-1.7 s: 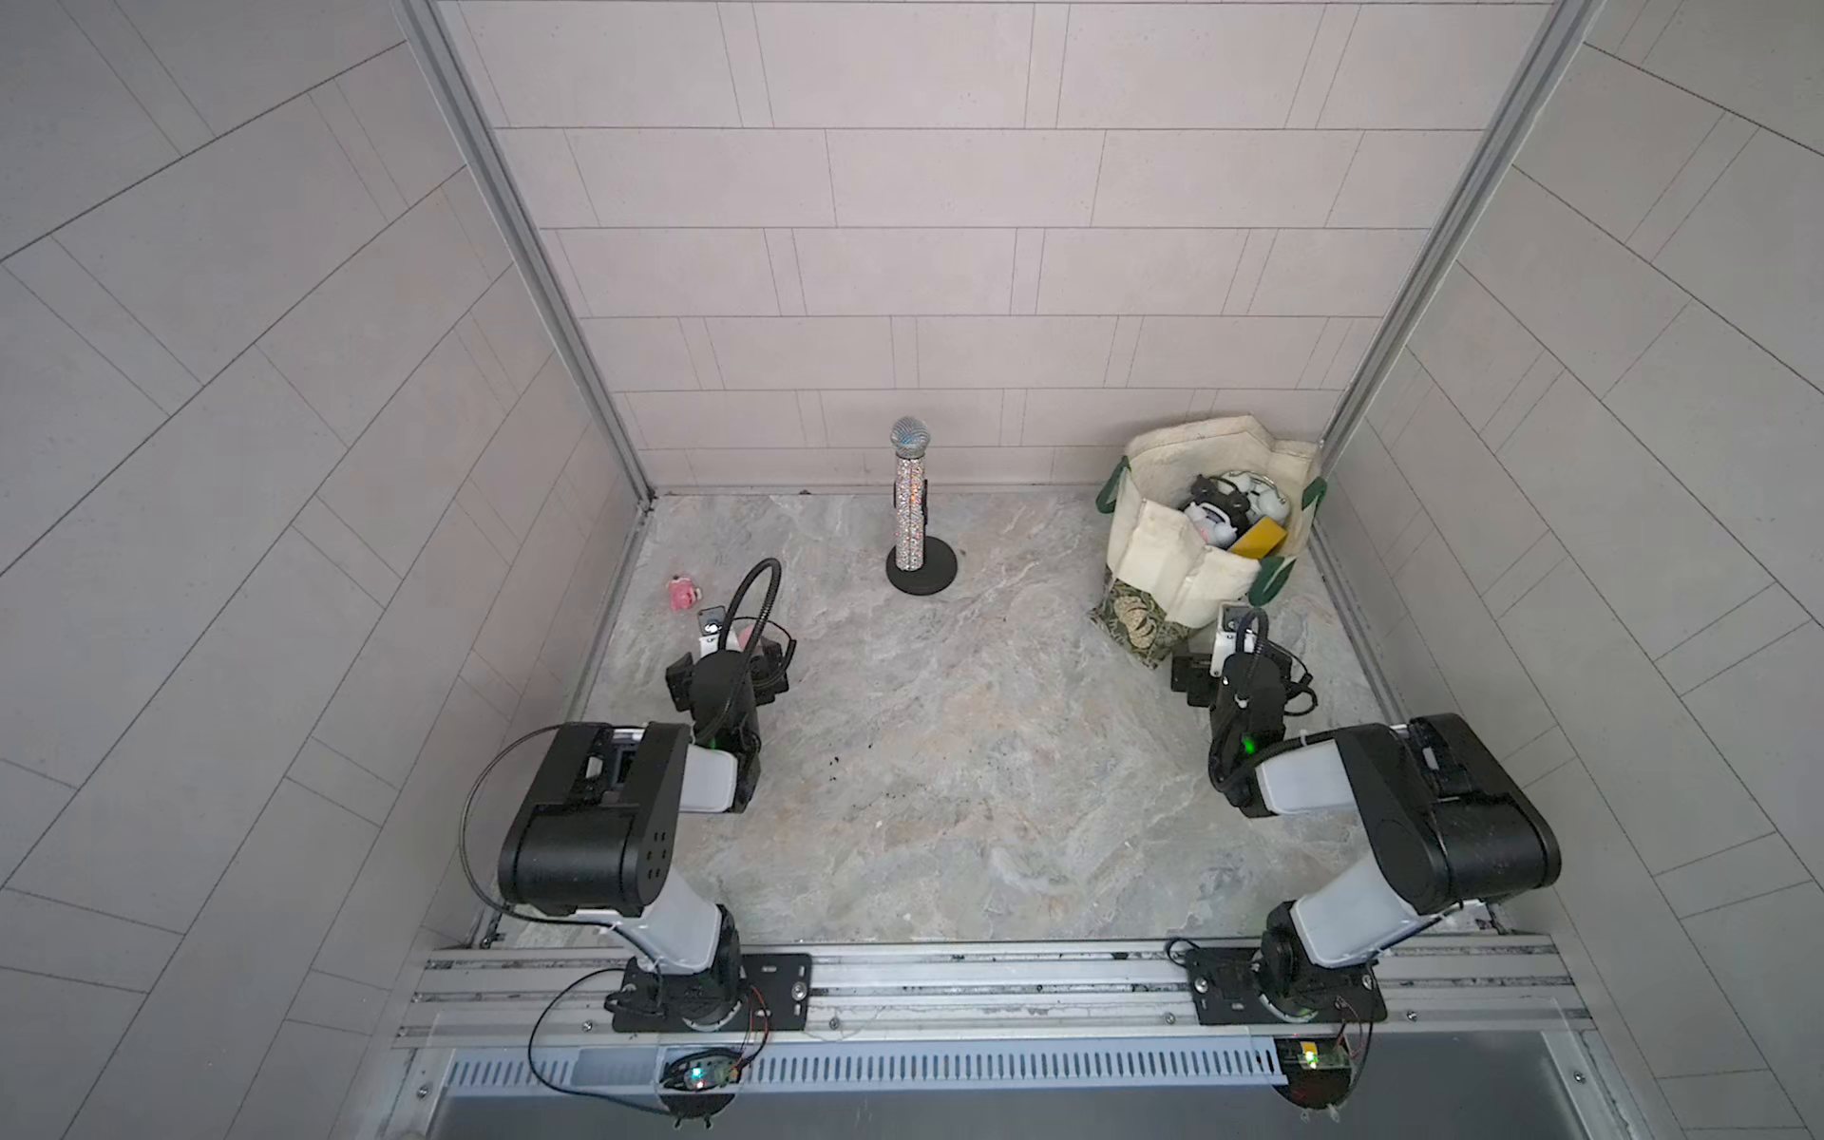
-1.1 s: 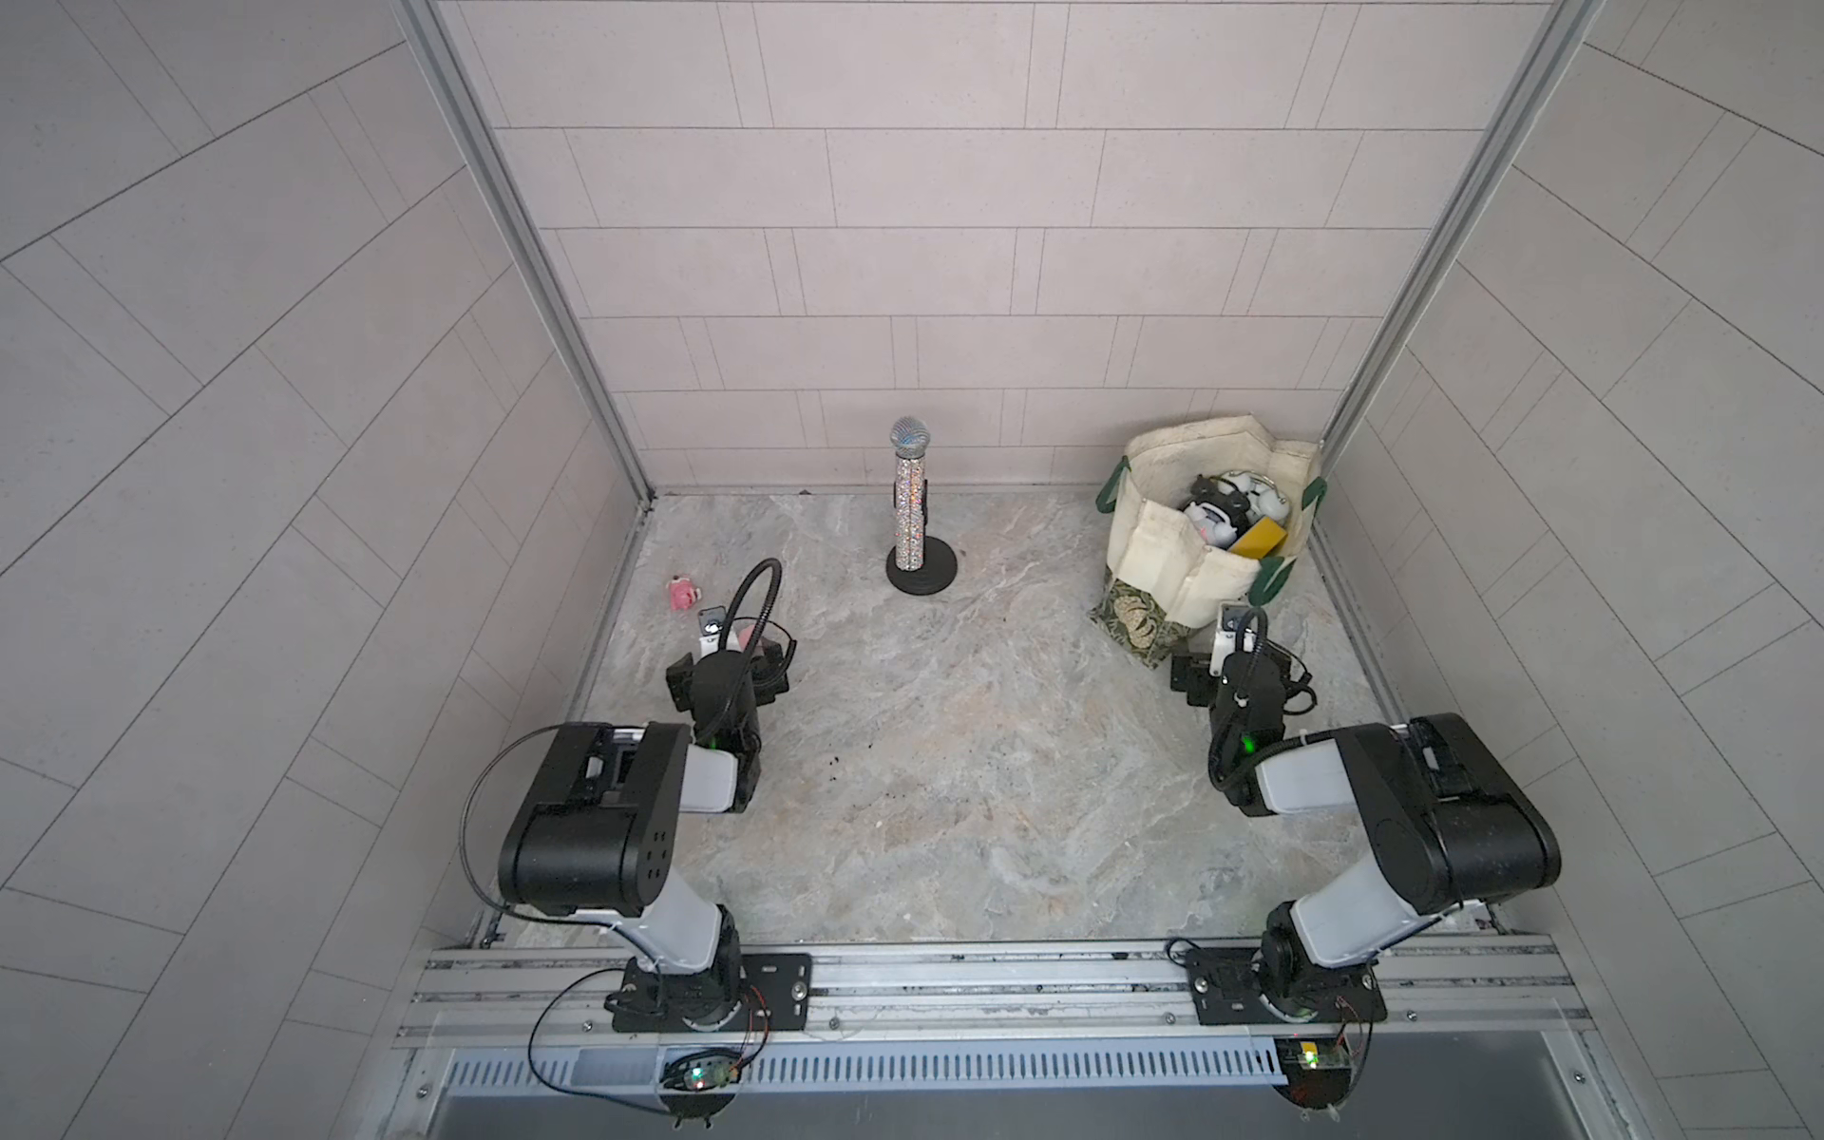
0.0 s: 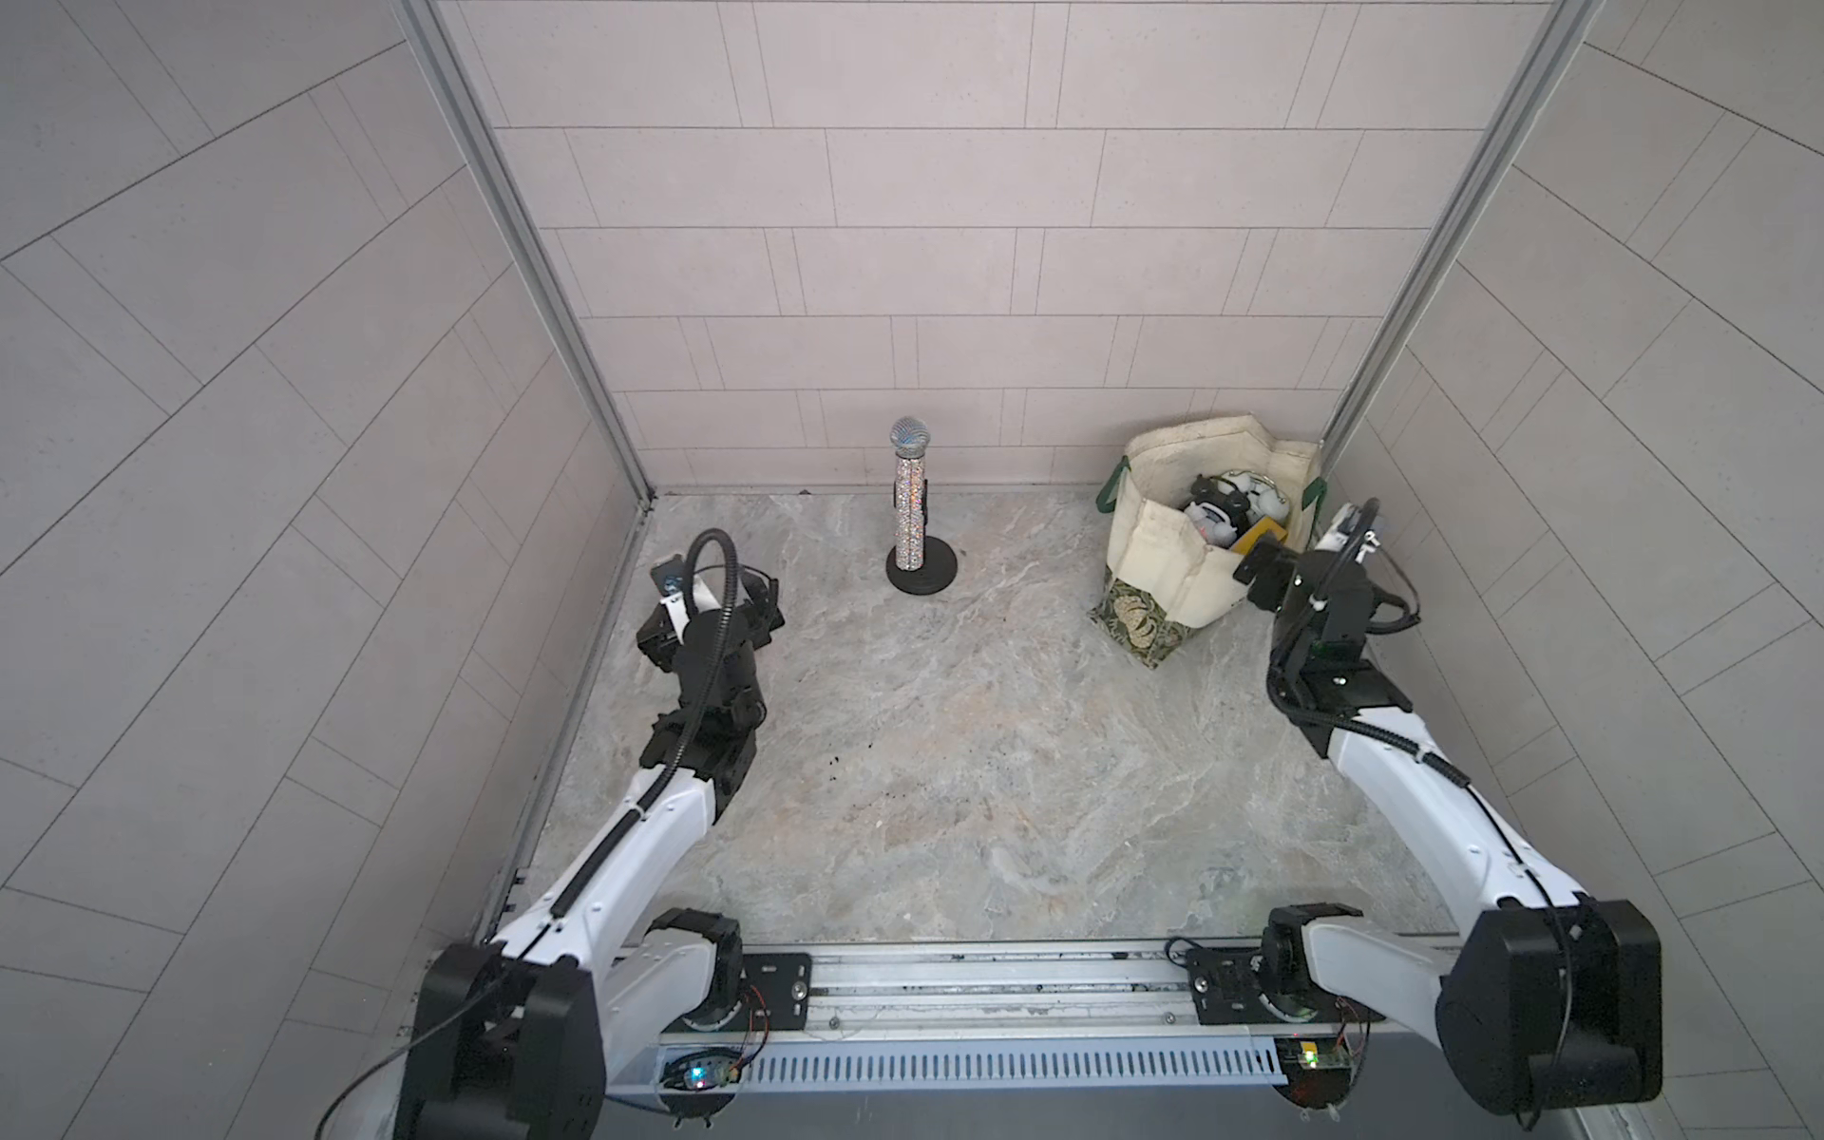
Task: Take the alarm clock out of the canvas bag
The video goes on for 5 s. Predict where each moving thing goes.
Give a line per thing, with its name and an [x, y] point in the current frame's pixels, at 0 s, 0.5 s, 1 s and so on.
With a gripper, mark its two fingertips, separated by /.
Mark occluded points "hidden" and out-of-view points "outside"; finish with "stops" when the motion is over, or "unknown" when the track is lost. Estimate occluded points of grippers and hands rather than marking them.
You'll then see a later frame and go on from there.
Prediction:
cream canvas bag with green handles: [1203, 533] [1203, 533] [1203, 533] [1192, 550] [1161, 588] [1090, 655] [1076, 688] [1083, 694] [1086, 695] [1083, 697] [1023, 711]
yellow rectangular alarm clock: [1257, 544] [1257, 544] [1257, 544] [1245, 564] [1212, 602] [1142, 657] [1127, 688] [1135, 694] [1137, 695] [1131, 695] [1067, 711]
pink alarm clock: hidden hidden hidden hidden [1151, 596] [1068, 661] [1052, 693] [1056, 697] [1057, 698] [1052, 700] [991, 706]
white alarm clock: [1208, 524] [1208, 524] [1208, 524] [1203, 543] [1179, 580] [1104, 637] [1084, 665] [1088, 669] [1089, 670] [1082, 671] [1022, 677]
black round alarm clock: [1220, 499] [1220, 499] [1220, 499] [1219, 517] [1198, 553] [1113, 607] [1087, 631] [1093, 634] [1094, 636] [1086, 637] [1035, 648]
white twin-bell alarm clock: [1254, 499] [1254, 499] [1254, 499] [1250, 516] [1225, 549] [1140, 595] [1119, 613] [1126, 617] [1129, 618] [1119, 617] [1066, 629]
left gripper: [687, 579]/[735, 579] [759, 557]/[786, 572] [832, 535]/[836, 566] [873, 531]/[873, 564] [905, 537]/[904, 568] [928, 559]/[924, 590] [964, 589]/[955, 617] [993, 611]/[982, 640] [1011, 622]/[999, 646] [1005, 631]/[995, 646] [954, 647]/[946, 657]
right gripper: [1248, 559]/[1274, 547] [1263, 551]/[1283, 537] [1277, 543]/[1292, 526] [1262, 561]/[1273, 547] [1227, 597]/[1233, 586] [1164, 657]/[1169, 645] [1157, 683]/[1160, 670] [1155, 680]/[1158, 670] [1162, 675]/[1165, 666] [1150, 654]/[1154, 644] [1091, 683]/[1102, 667]

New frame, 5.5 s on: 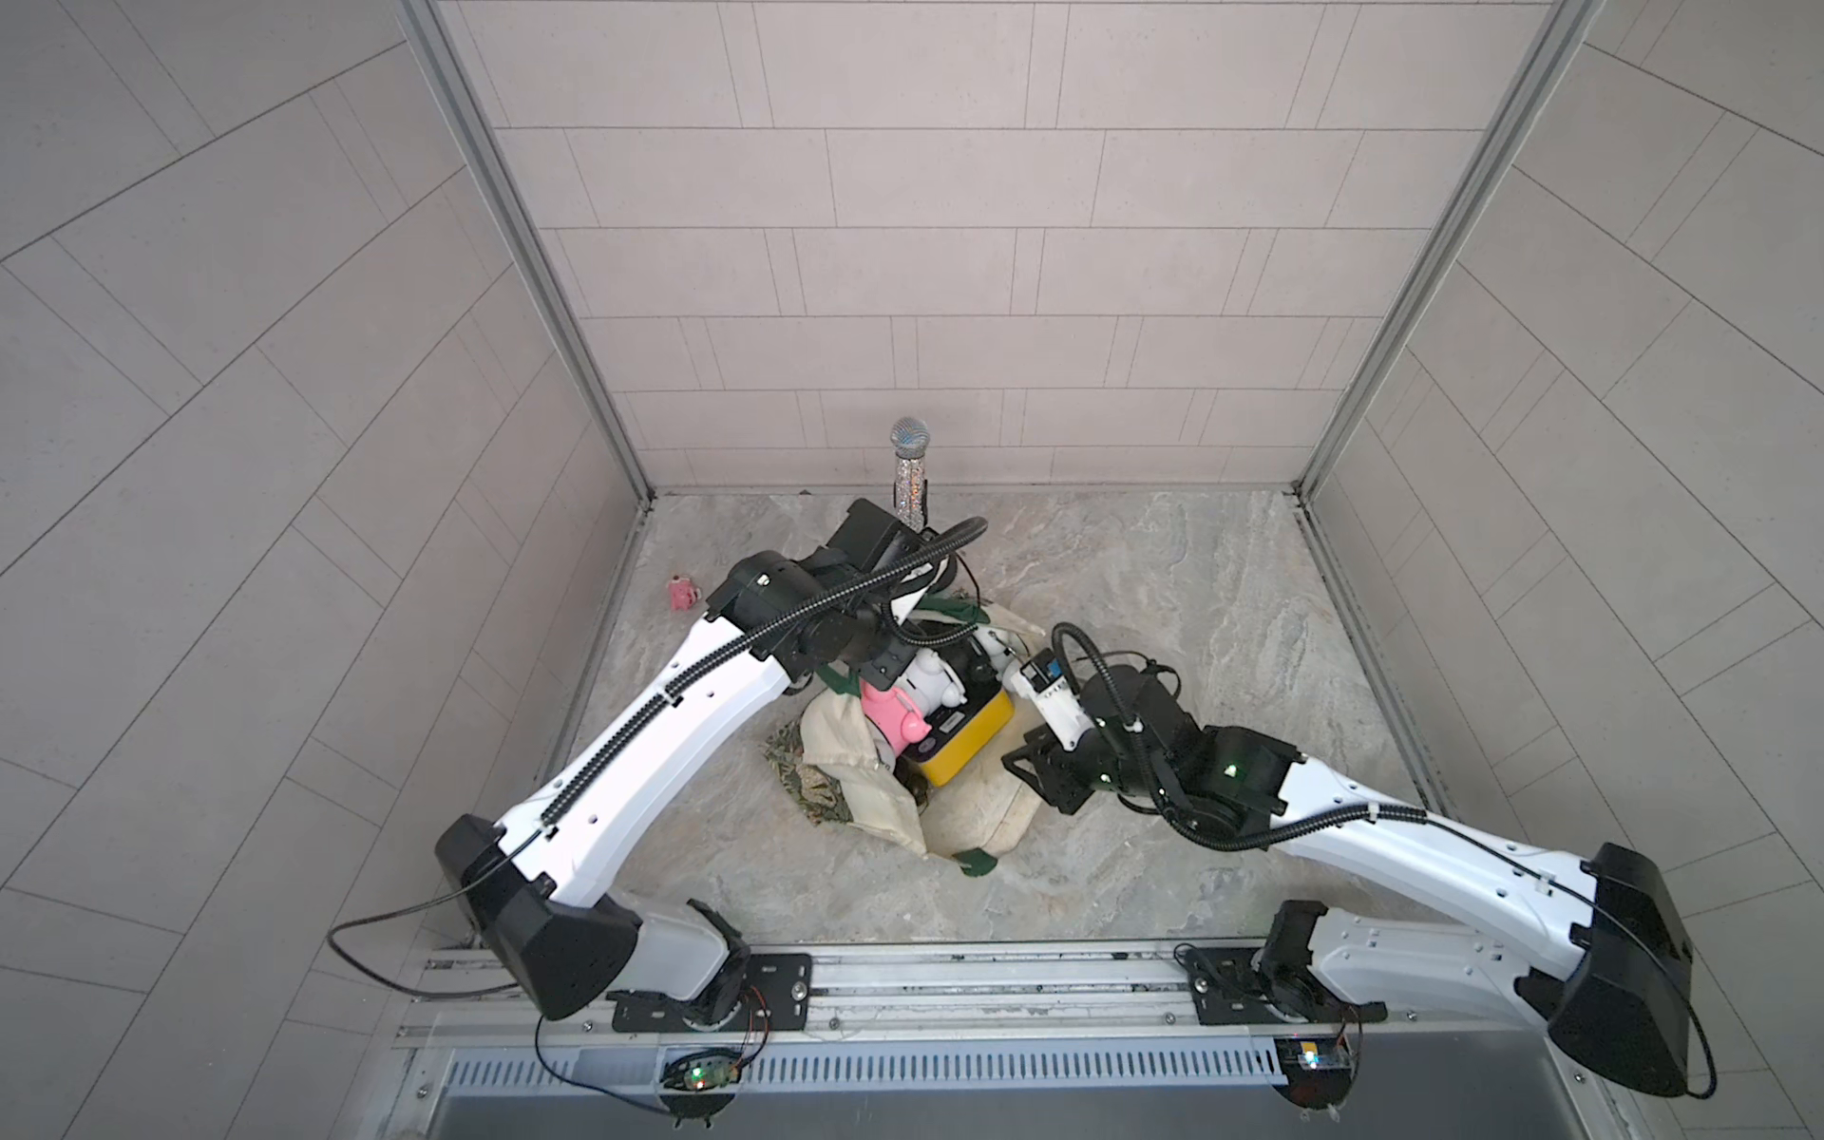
right gripper: [1003, 761]/[1023, 738] [981, 786]/[989, 759] [963, 799]/[959, 767] [952, 793]/[942, 759] [941, 785]/[927, 754] [933, 785]/[919, 754] [928, 788]/[914, 756] [935, 792]/[921, 760] [955, 794]/[941, 763] [968, 785]/[955, 753] [975, 775]/[966, 743]

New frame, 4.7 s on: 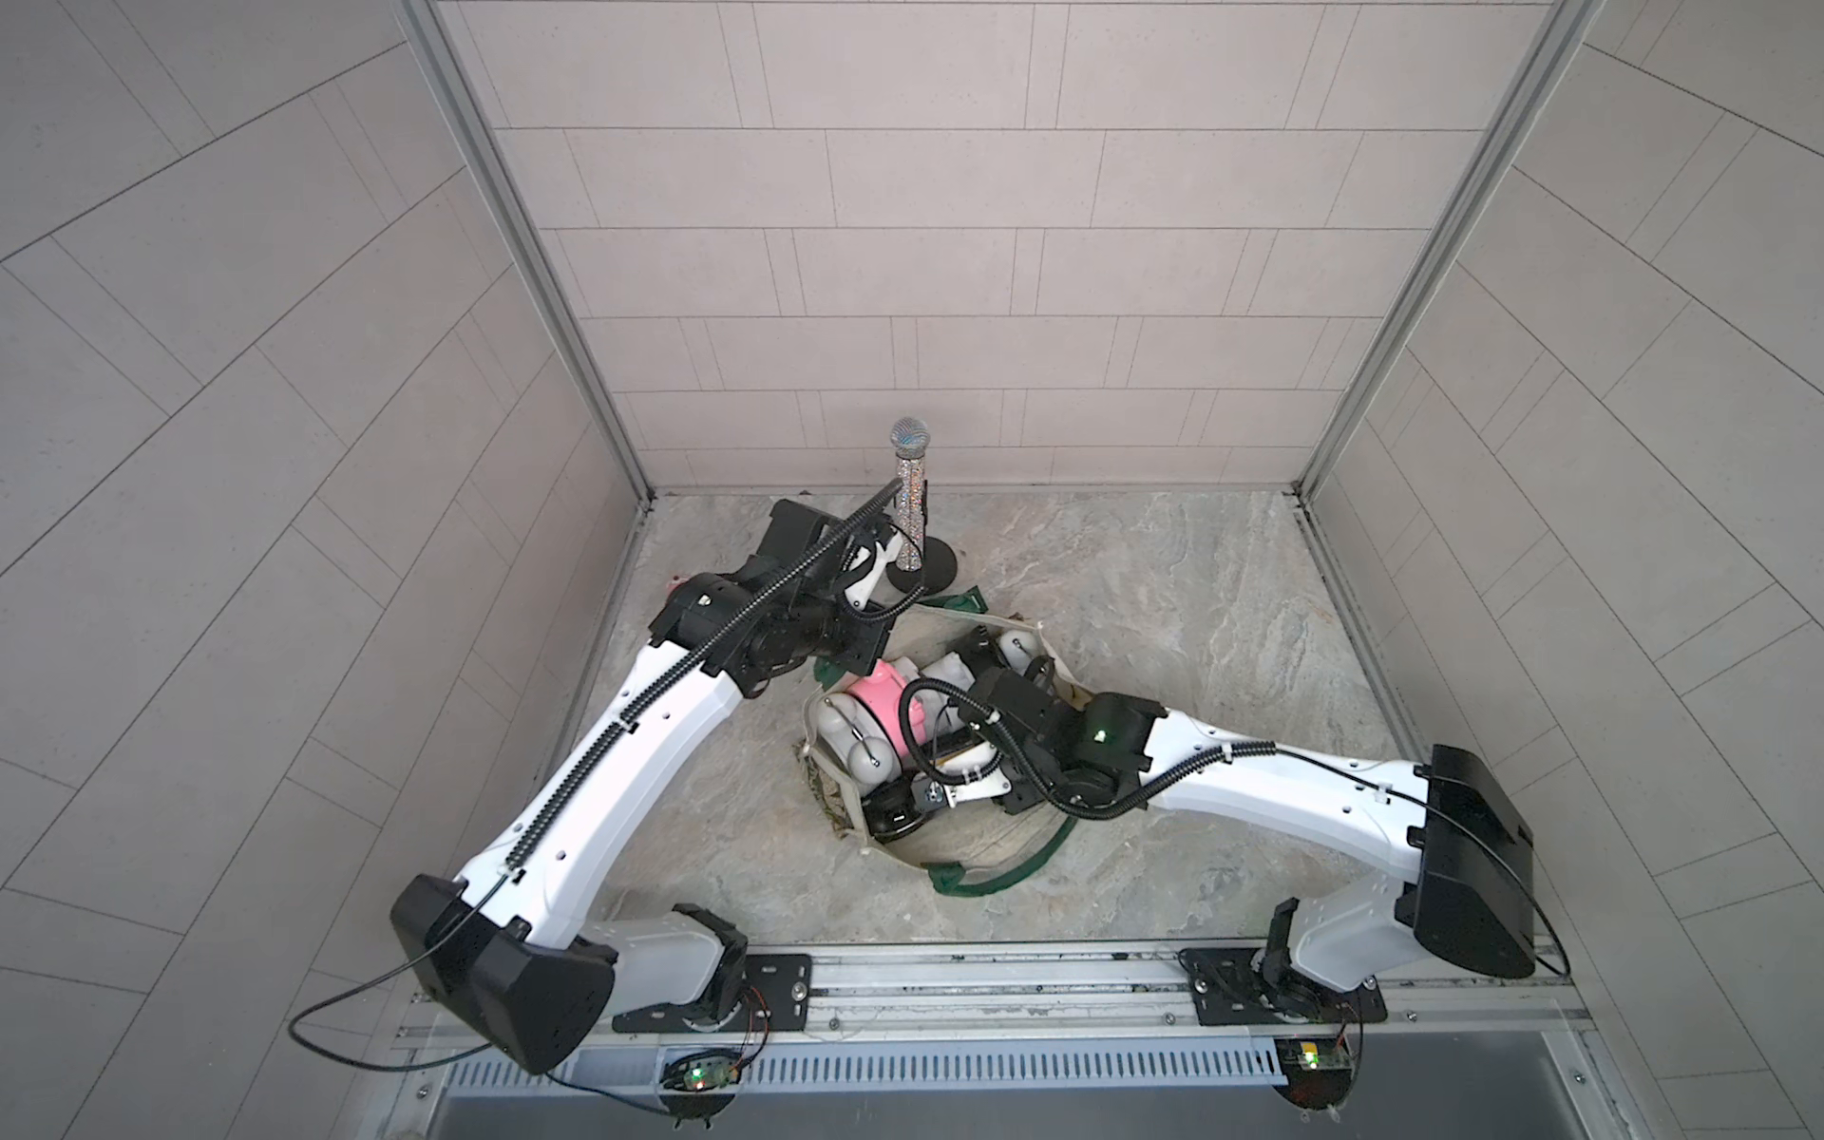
yellow rectangular alarm clock: [977, 752] [975, 750] [972, 750] [981, 671] [1047, 580] [1140, 487] [1202, 547] [1201, 584] [1205, 607] [1208, 615] [1215, 626]
right gripper: [972, 778]/[961, 747] [977, 772]/[969, 741] [986, 767]/[977, 735] [999, 689]/[1003, 661] [1058, 590]/[1076, 574] [1143, 484]/[1171, 482] [1209, 532]/[1227, 551] [1212, 569]/[1224, 592] [1217, 593]/[1228, 616] [1223, 599]/[1235, 623] [1238, 607]/[1251, 635]

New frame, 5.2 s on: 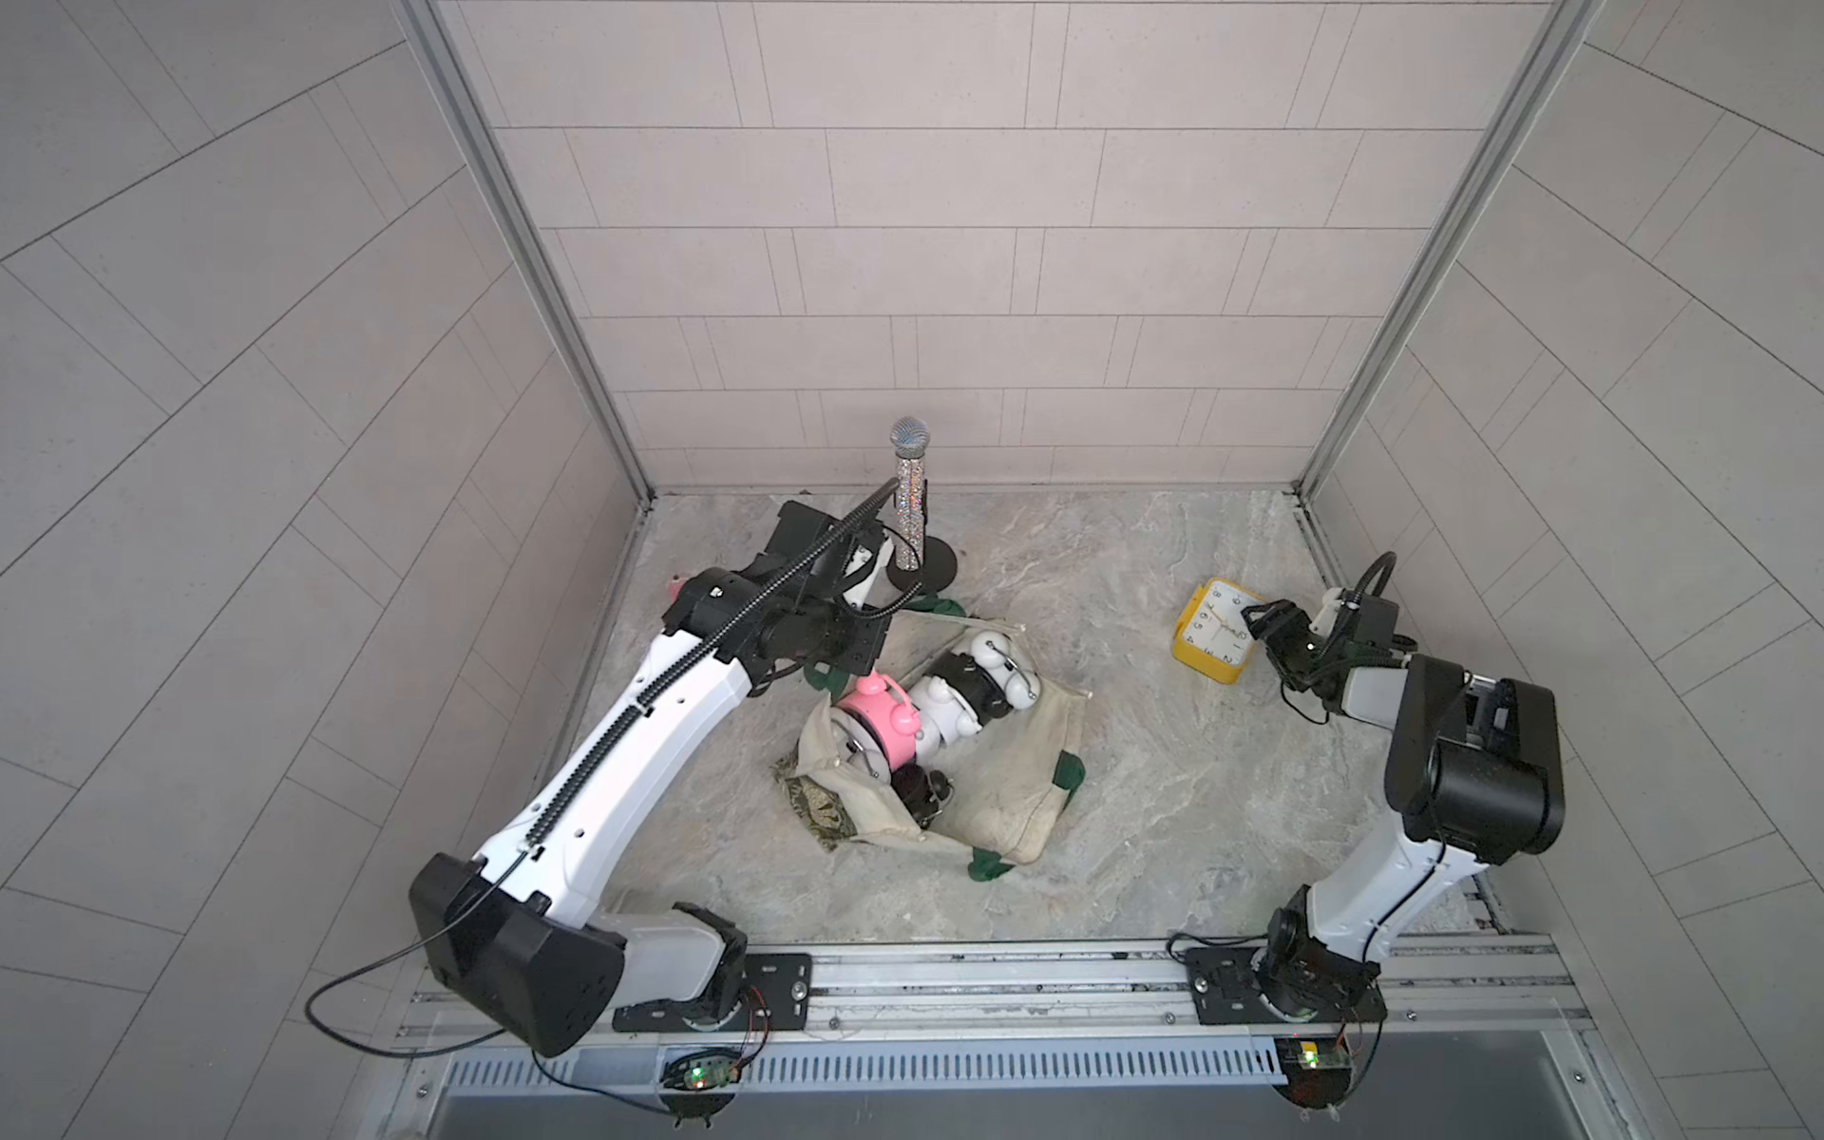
white twin-bell alarm clock: [1000, 670] [1001, 670] [1003, 675] [998, 678] [998, 692] [998, 705] [998, 718] [998, 716] [998, 713] [992, 709] [983, 704]
right gripper: [1243, 610]/[1257, 638] [1249, 530]/[1262, 557] [1080, 510]/[1106, 499] [961, 769]/[980, 755] [941, 789]/[954, 770] [921, 809]/[927, 784] [901, 829]/[901, 798] [894, 823]/[894, 792] [886, 817]/[886, 786] [890, 815]/[890, 787] [901, 815]/[901, 792]

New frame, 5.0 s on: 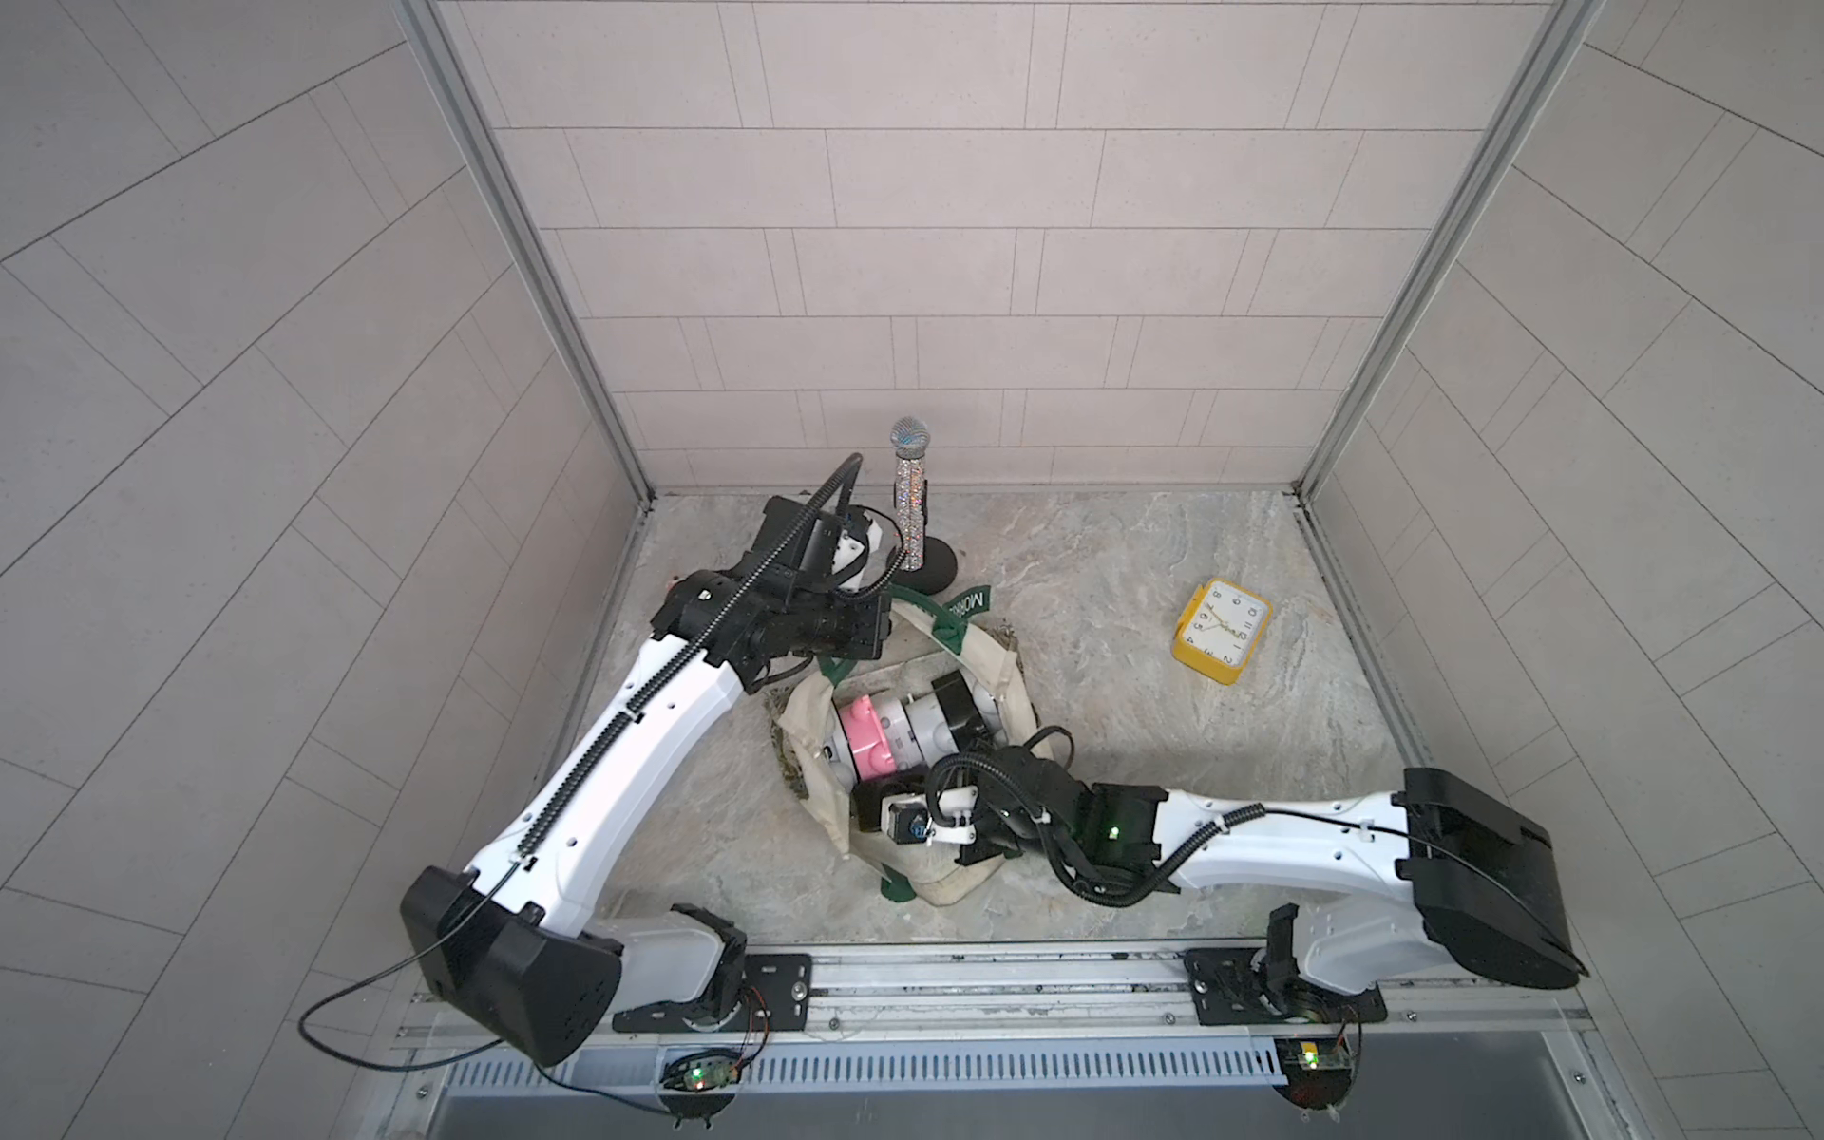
black twin-bell alarm clock: [886, 801] [900, 731] [980, 596] [1086, 519] [1140, 561] [1104, 578] [1100, 588] stops
right gripper: [901, 815]/[901, 792] [928, 748]/[930, 725] [1010, 619]/[1015, 597] [1108, 539]/[1115, 519] [1157, 570]/[1160, 550] [1124, 579]/[1127, 562] [1120, 588]/[1122, 571] [1135, 595]/[1138, 578] [1137, 608]/[1143, 598] [1130, 602]/[1143, 596] [1171, 563]/[1188, 554]

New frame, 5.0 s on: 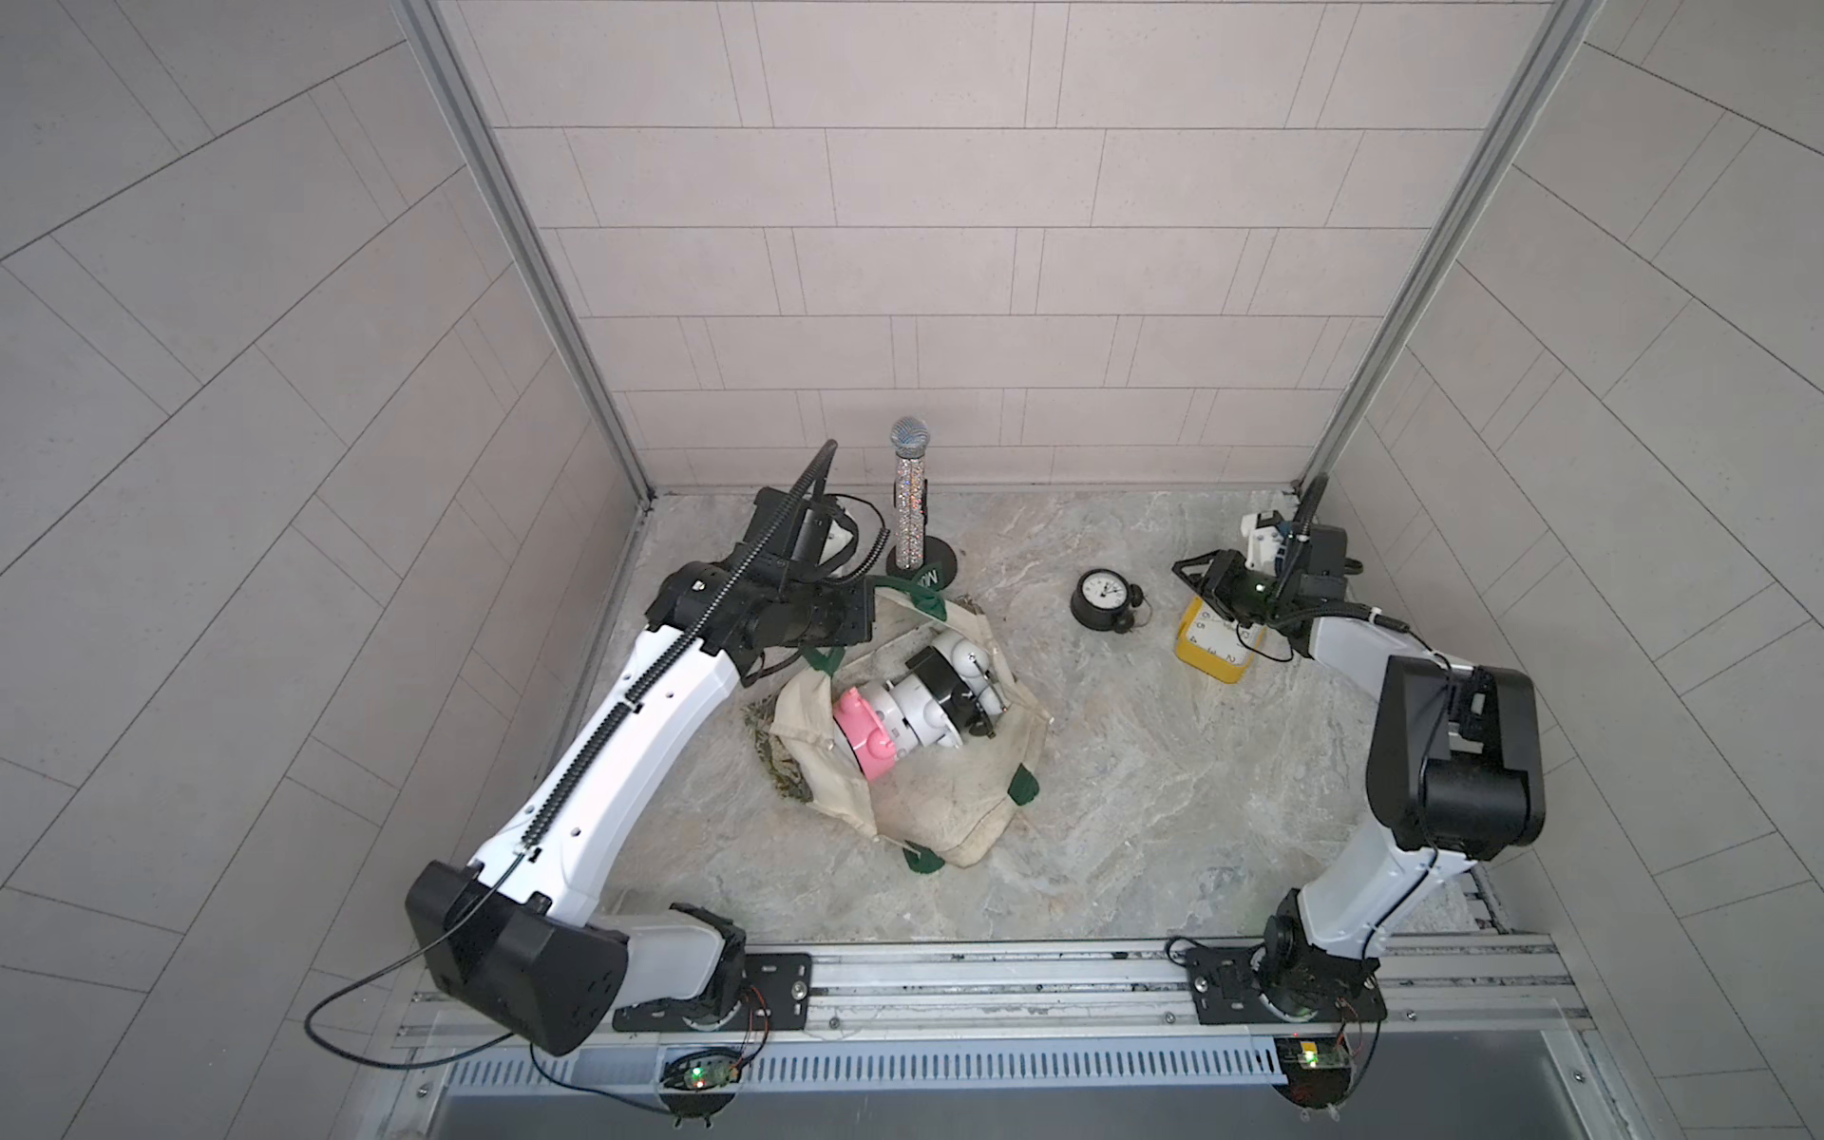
pink alarm clock: [863, 732] [863, 732] [863, 732] [863, 732] [863, 732] [863, 732] [863, 732] [865, 733] [873, 731] [905, 695] [952, 653]
right gripper: [1171, 567]/[1189, 559] [1160, 499]/[1174, 493] [1000, 618]/[1012, 587] [931, 716]/[951, 683] [895, 734]/[913, 706] [868, 739]/[887, 713] [864, 740]/[880, 716] [869, 735]/[880, 718] [882, 729]/[894, 714] [921, 696]/[932, 680] [980, 647]/[989, 633]

